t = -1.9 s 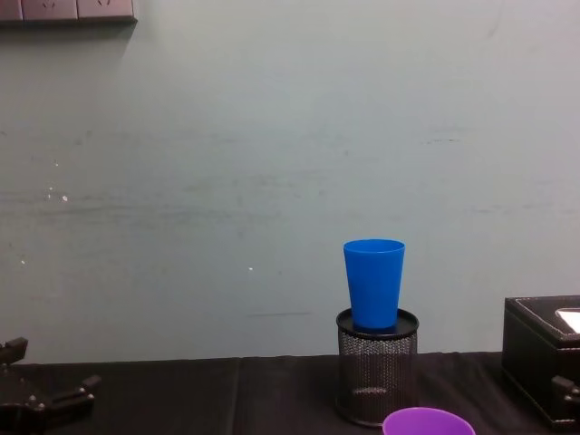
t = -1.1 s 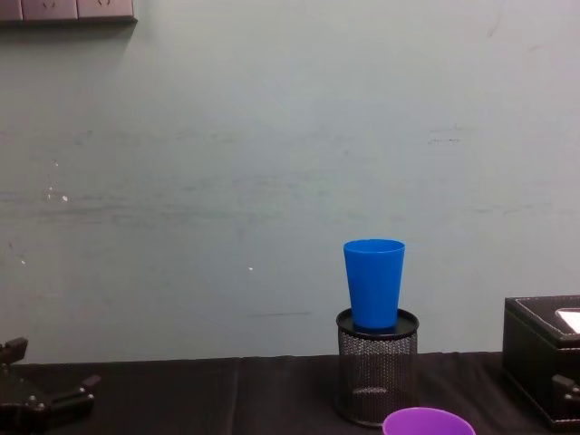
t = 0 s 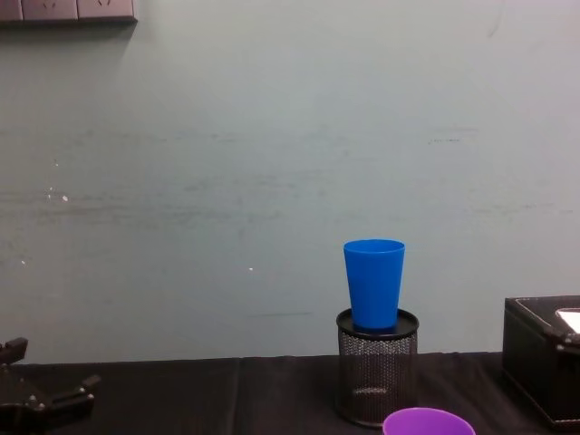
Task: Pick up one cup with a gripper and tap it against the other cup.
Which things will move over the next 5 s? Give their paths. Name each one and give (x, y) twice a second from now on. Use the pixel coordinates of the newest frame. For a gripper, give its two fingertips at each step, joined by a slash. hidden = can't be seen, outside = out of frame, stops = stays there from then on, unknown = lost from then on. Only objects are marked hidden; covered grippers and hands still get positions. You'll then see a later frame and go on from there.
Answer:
purple cup: (428, 426) (428, 426) (428, 426) (424, 424) (426, 426) (426, 425) (427, 424) (425, 419) (414, 371) (404, 344) (404, 343)
robot's right gripper: (551, 337)/outside (519, 404)/outside outside/(533, 430) outside/(473, 421) outside/(441, 420) outside/(434, 415) outside/(428, 418) (381, 433)/(424, 399) (366, 337)/(408, 313) (356, 311)/(398, 290) (356, 310)/(398, 289)

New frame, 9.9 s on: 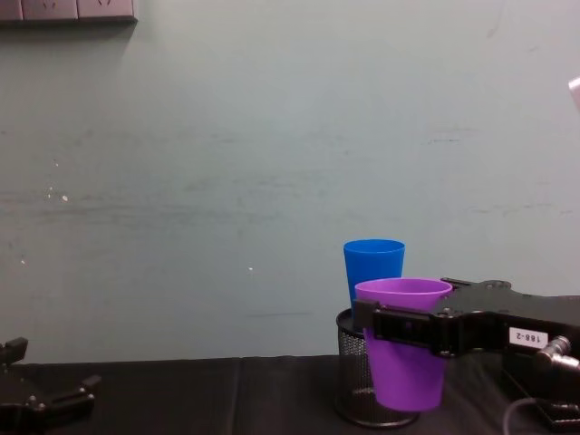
purple cup: (404, 343) (406, 341) (405, 327) (394, 313) (388, 306) (388, 302) (387, 297) (388, 290) (385, 277) stops
blue cup: (374, 283) (374, 283) (374, 283) (374, 283) (374, 283) (374, 283) (375, 281) (374, 275) (366, 266) stops
black mesh pen holder: (377, 368) (377, 368) (377, 368) (377, 368) (377, 368) (377, 368) (378, 366) (378, 360) (374, 352) stops
robot's right gripper: (356, 311)/(399, 290) (356, 311)/(399, 290) (366, 295)/(408, 278) (350, 285)/(389, 271) (350, 278)/(388, 265) (350, 276)/(388, 263) (350, 270)/(388, 259) (352, 264)/(389, 254) (349, 253)/(386, 243) stops

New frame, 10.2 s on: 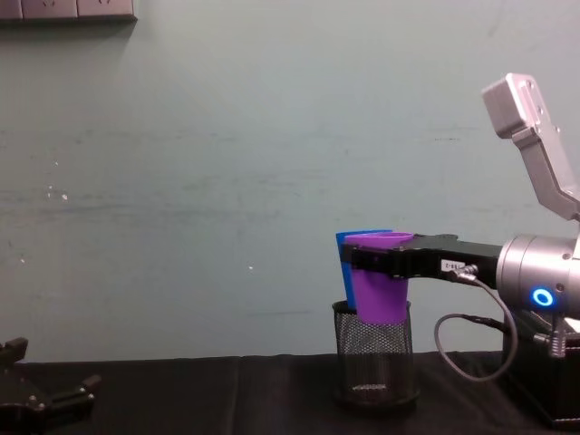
purple cup: (380, 276) (369, 287) (378, 323) (401, 375) (414, 411) (423, 415) (424, 420) (424, 422) stops
blue cup: (367, 269) hidden hidden hidden (372, 282) stops
black mesh pen holder: (374, 354) (376, 363) stops
robot's right gripper: (342, 252)/(378, 242) (316, 260)/(356, 247) (339, 300)/(382, 280) (367, 365)/(411, 342) (369, 414)/(415, 386) (378, 422)/(425, 391) outside/(426, 408) outside/(427, 411) outside/(435, 407) (375, 352)/(445, 315) (507, 348)/outside

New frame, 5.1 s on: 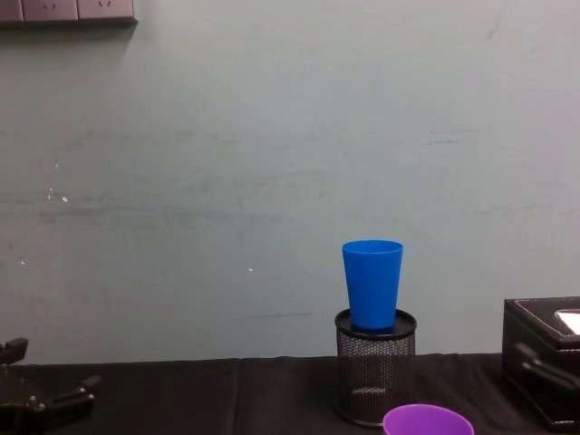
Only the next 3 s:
robot's right gripper: (524, 361)/outside (522, 396)/outside (525, 393)/outside stops

